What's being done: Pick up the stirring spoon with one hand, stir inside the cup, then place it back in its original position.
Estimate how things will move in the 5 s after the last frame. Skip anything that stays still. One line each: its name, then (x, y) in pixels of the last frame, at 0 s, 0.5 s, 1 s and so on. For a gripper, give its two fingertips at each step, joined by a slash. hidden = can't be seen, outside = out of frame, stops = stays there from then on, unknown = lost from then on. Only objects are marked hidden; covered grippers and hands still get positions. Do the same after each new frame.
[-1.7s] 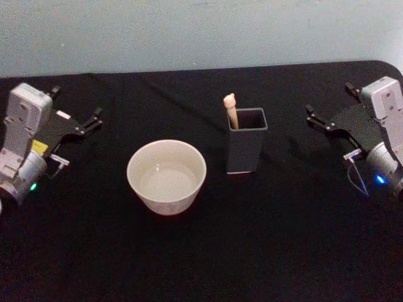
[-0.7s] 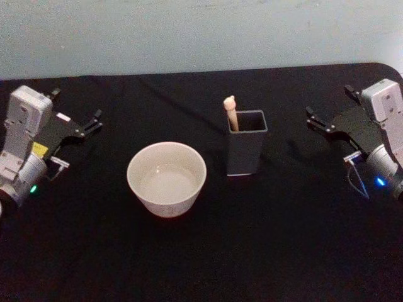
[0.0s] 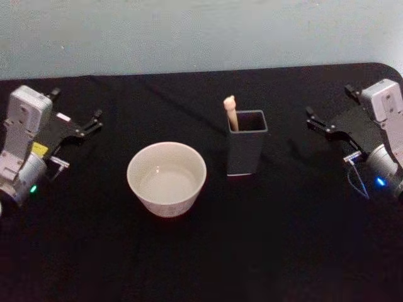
robot's right gripper: (310, 106)/(347, 85) (308, 102)/(346, 81) (284, 96)/(320, 73) (257, 110)/(286, 83) (237, 122)/(263, 95) (226, 119)/(252, 94) (218, 116)/(243, 92) (217, 115)/(243, 91) (218, 115)/(243, 91) (217, 115)/(243, 90) (219, 113)/(240, 92)

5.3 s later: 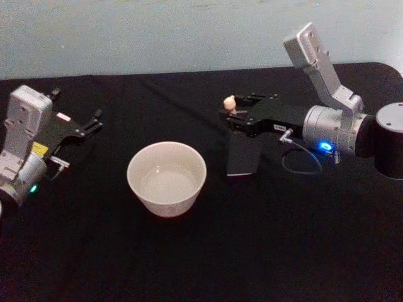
spoon with cream handle: (236, 129) (236, 127) (237, 115) (242, 89) (245, 68) (215, 72) (196, 104) (177, 136) (172, 154) (169, 163) (171, 166)
robot's right gripper: (222, 109)/(236, 95) (228, 105)/(233, 100) (230, 97)/(235, 92) (241, 64)/(246, 59) (245, 41)/(251, 35) (213, 46)/(219, 40) (188, 80)/(193, 74) (176, 117)/(181, 110) (170, 137)/(175, 130) (166, 144)/(171, 137) (166, 148)/(171, 141)

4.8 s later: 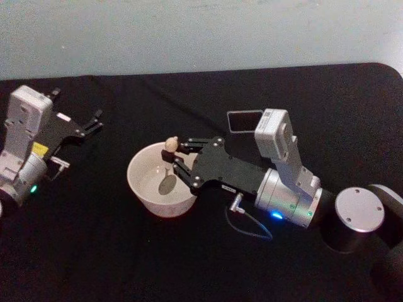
spoon with cream handle: (168, 166) (176, 165) (184, 164) (183, 175) (171, 178) (167, 169) (175, 162) (184, 164) (180, 176) (165, 176) (166, 160)
robot's right gripper: (165, 148)/(170, 140) (170, 146)/(175, 139) (182, 146)/(187, 138) (181, 162)/(185, 154) (168, 167)/(172, 159) (160, 153)/(165, 145) (171, 146)/(175, 138) (183, 147)/(188, 140) (177, 160)/(182, 153) (162, 157)/(166, 149) (163, 141)/(168, 134)

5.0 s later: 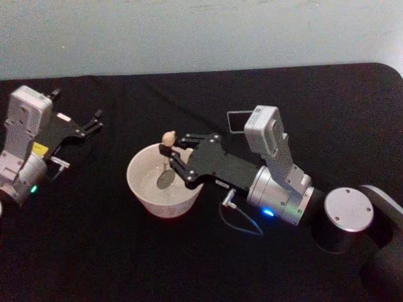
spoon with cream handle: (166, 160) (176, 160) (182, 161) (171, 162) (167, 159) (172, 150) (178, 141) (188, 108) (218, 83) (240, 84) (255, 94)
robot's right gripper: (163, 141)/(168, 134) (178, 134)/(183, 127) (180, 145)/(185, 138) (168, 151)/(173, 144) (161, 140)/(166, 133) (172, 128)/(178, 122) (176, 123)/(182, 116) (188, 87)/(194, 80) (223, 57)/(230, 51) (255, 60)/(262, 55) (259, 69)/(266, 64)

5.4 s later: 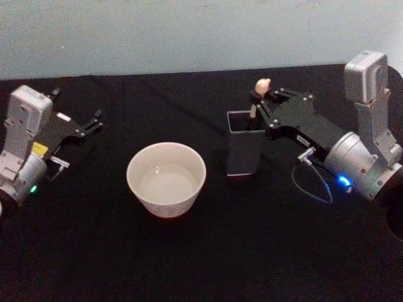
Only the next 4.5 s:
spoon with cream handle: (253, 111) (250, 125) (249, 128) (249, 129) (236, 124) (236, 128) stops
robot's right gripper: (255, 90)/(261, 86) (251, 105)/(257, 101) (249, 111)/(256, 107) (249, 112)/(255, 107) (240, 115)/(261, 101) (235, 120)/(268, 97) (241, 95)/(277, 73) (286, 75)/(326, 60) (283, 106)/(319, 92) (283, 106)/(320, 93)

